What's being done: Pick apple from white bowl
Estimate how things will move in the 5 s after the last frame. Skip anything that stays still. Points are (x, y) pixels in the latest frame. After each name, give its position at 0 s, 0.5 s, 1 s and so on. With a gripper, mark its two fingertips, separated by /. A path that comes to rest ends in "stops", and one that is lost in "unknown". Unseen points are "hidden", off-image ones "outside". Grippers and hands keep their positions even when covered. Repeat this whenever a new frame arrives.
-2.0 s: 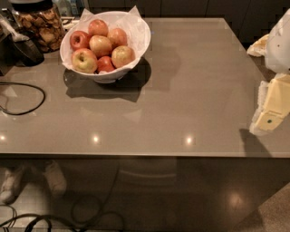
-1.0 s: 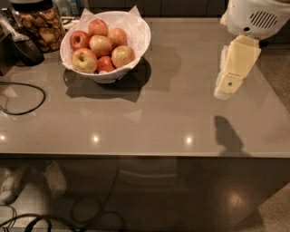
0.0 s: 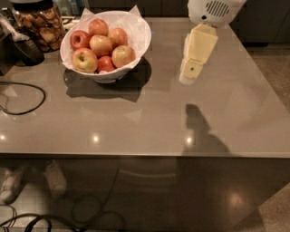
robot gripper: (185, 82)/(193, 15) (168, 72)/(175, 9) (161, 68)/(169, 7) (150, 58)/(158, 5) (142, 50)/(150, 5) (138, 49)/(144, 7) (133, 48)/(140, 9) (128, 46)/(135, 11) (125, 50)/(131, 16) (122, 52)/(128, 19) (122, 55)/(127, 23)

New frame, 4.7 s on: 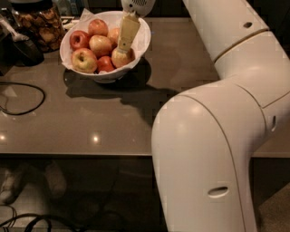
robot gripper: (122, 53)/(128, 20) (122, 56)/(127, 24) (122, 58)/(126, 28) (121, 59)/(126, 30) (120, 61)/(125, 33) (120, 64)/(125, 36) (120, 66)/(125, 39) (119, 67)/(123, 43) (121, 65)/(123, 47) (121, 65)/(123, 47) (120, 61)/(123, 44)

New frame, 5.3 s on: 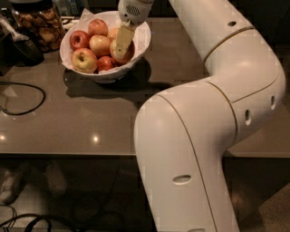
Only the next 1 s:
yellow-red apple: (122, 50) (121, 46) (118, 41)
robot gripper: (119, 57)/(123, 40) (118, 53)/(122, 36) (115, 48)/(120, 31)

